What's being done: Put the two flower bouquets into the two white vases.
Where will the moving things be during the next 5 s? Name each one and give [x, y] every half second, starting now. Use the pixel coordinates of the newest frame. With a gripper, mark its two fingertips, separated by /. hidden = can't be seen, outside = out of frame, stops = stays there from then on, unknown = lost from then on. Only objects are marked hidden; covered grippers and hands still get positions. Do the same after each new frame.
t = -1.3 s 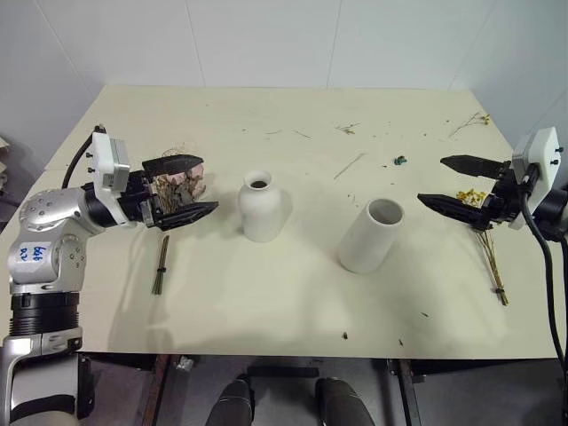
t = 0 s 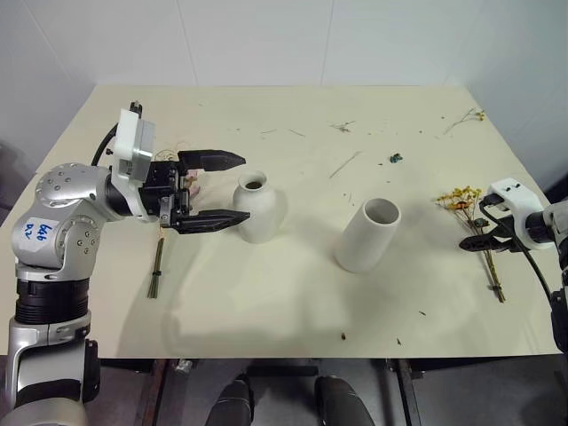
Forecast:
yellow flower bouquet: [471, 229] [463, 206] [470, 100] [459, 69] [416, 132] [375, 185] [368, 183] [368, 183] [371, 183] [378, 185] [382, 185]
pink rose bouquet: [169, 205] [169, 205] [171, 203] [174, 202] [174, 201] [173, 202] [169, 203] [169, 203] [182, 205] [174, 96] [188, 23]
left gripper: [246, 161]/[250, 215] [250, 150]/[254, 205] [256, 148]/[259, 199] [260, 149]/[264, 197] [255, 145]/[260, 194] [199, 141]/[216, 180] [135, 224]/[161, 238] [165, 242]/[185, 256] [164, 242]/[174, 250] [180, 168]/[184, 172] [210, 118]/[214, 122]
right gripper: [467, 225]/[459, 245] [464, 210]/[461, 220] [462, 111]/[457, 115] [439, 92]/[434, 97] [417, 142]/[405, 155] [450, 147]/[428, 176] [439, 157]/[431, 197] [438, 162]/[433, 201] [439, 162]/[434, 203] [442, 169]/[436, 211] [448, 168]/[439, 210]

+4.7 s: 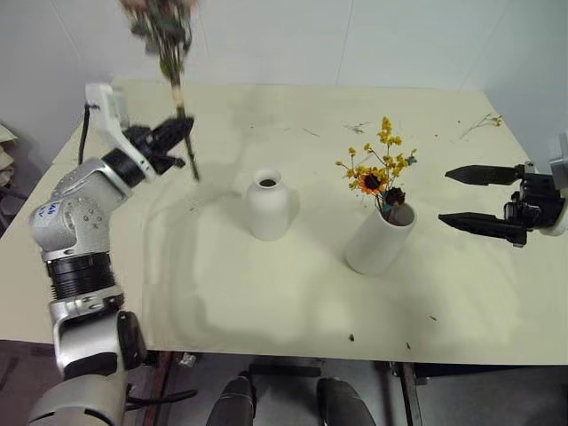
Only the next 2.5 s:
pink rose bouquet: [165, 22] [203, 24] [241, 26] [253, 50] [246, 86] [238, 122]
left gripper: [190, 118]/[193, 122] [223, 119]/[227, 123] [256, 120]/[261, 124] [262, 132]/[267, 143] [244, 150]/[247, 176] [225, 168]/[227, 209]
right gripper: [445, 174]/[438, 217] [451, 164]/[440, 206] [456, 154]/[442, 196] [457, 150]/[441, 191] [454, 151]/[437, 192] [450, 152]/[433, 193]

